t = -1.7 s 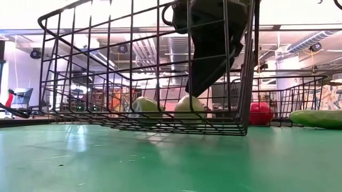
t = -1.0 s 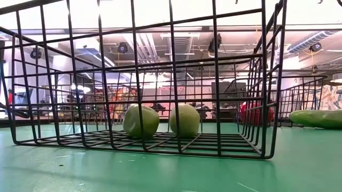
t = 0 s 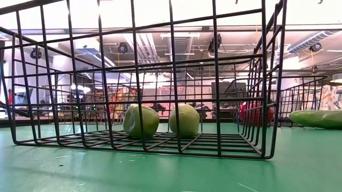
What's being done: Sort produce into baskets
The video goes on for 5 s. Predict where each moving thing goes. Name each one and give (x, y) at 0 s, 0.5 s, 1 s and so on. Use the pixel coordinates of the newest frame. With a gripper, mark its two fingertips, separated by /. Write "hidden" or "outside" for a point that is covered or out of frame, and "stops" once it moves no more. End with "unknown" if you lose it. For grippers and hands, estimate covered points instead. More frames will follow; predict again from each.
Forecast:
green lime: hidden hidden hidden hidden hidden hidden hidden (146, 69) (127, 105) (113, 118) (113, 119)
robot's left gripper: outside outside outside outside outside outside outside (147, 75)/(156, 74) (136, 104)/(146, 108) (131, 59)/(147, 65) outside

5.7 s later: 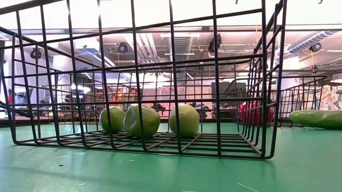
green cucumber: hidden hidden hidden (304, 19) (259, 54) (215, 89) (179, 117) (179, 117) (177, 115) (172, 108) (164, 89)
robot's left gripper: outside outside outside outside outside (103, 30)/(113, 32) (128, 24)/(128, 23) (150, 60)/(150, 56) (180, 101)/(182, 99) (175, 126)/(176, 128) (166, 98)/(165, 96)
robot's right gripper: outside outside outside (256, 18)/(256, 22) (169, 65)/(175, 64) (169, 110)/(176, 108) (165, 97)/(174, 96) (202, 21)/(207, 28) (242, 47)/(240, 53) (243, 49)/(241, 54) (238, 50)/(238, 53)

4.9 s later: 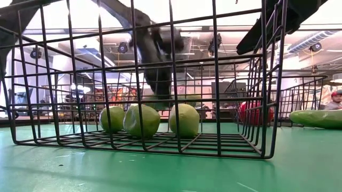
green cucumber: (168, 102) (140, 69) (105, 89) (95, 103) (85, 116) stops
green cucumber: (324, 119) (324, 119) (324, 119) (324, 119) (324, 119) (324, 119) (324, 119) (325, 119) (324, 120) (312, 89) (226, 62)
robot's left gripper: (172, 109)/(172, 108) (135, 64)/(135, 65) (103, 93)/(104, 95) (95, 110)/(97, 112) (87, 112)/(93, 115) (116, 76)/(123, 71) (132, 42)/(134, 31) (132, 42)/(135, 33) (132, 42)/(135, 33) (133, 43)/(136, 34) (143, 56)/(143, 51)
robot's right gripper: (239, 49)/(238, 52) (234, 53)/(235, 55) (227, 49)/(232, 50) (226, 48)/(231, 50) (230, 49)/(234, 50) (294, 66)/(298, 65) (327, 103)/(331, 96) (325, 121)/(330, 111) (333, 128)/(338, 126) (301, 99)/(305, 103) (208, 46)/(212, 50)

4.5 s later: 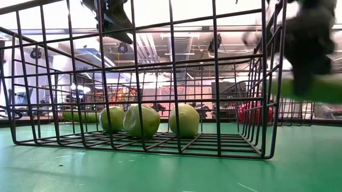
green cucumber: (312, 89) (226, 62) (199, 80) (188, 109) (187, 113) (187, 116) (186, 118) (193, 119) (175, 66) (122, 54) (99, 91)
robot's left gripper: (133, 43)/(136, 34) (143, 56)/(143, 51) (143, 57)/(142, 52) (141, 68)/(139, 62) (147, 61)/(145, 57) (164, 81)/(165, 79) (184, 112)/(181, 111) (186, 127)/(184, 127) (177, 76)/(176, 74) (116, 59)/(118, 60) (95, 94)/(98, 95)
robot's right gripper: (301, 99)/(305, 103) (208, 46)/(212, 50) (186, 105)/(190, 105) (178, 111)/(181, 110) (179, 90)/(185, 91) (197, 21)/(203, 27) (210, 22)/(213, 29) (220, 32)/(224, 37) (223, 23)/(226, 29) (224, 25)/(227, 31) (216, 20)/(219, 26)

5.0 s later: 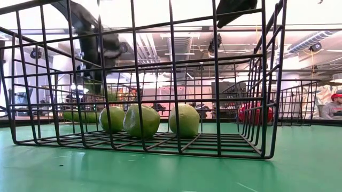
green cucumber: (99, 91) (89, 107) (84, 116) stops
robot's left gripper: (95, 94)/(98, 95) (84, 105)/(87, 107) (82, 96)/(87, 100) (117, 63)/(120, 55) (127, 26)/(118, 11) (128, 42)/(121, 31) (117, 29)/(115, 25) (91, 28)/(89, 25) (87, 33)/(85, 31) (92, 50)/(91, 48) (92, 46)/(91, 44)
robot's right gripper: (216, 20)/(219, 26) (220, 26)/(222, 31) (222, 29)/(225, 34) (209, 28)/(212, 34) (190, 26)/(190, 32) (220, 9)/(215, 19) outside/(255, 8) (281, 30)/(271, 40) (270, 50)/(267, 56) (270, 49)/(267, 54) (273, 50)/(266, 55)

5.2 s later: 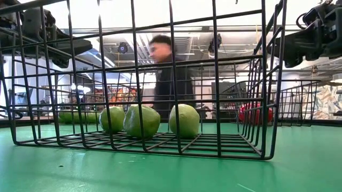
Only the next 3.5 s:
robot's left gripper: (92, 46)/(91, 44) (92, 51)/(91, 50) stops
robot's right gripper: (273, 50)/(265, 55) (278, 51)/(267, 57) stops

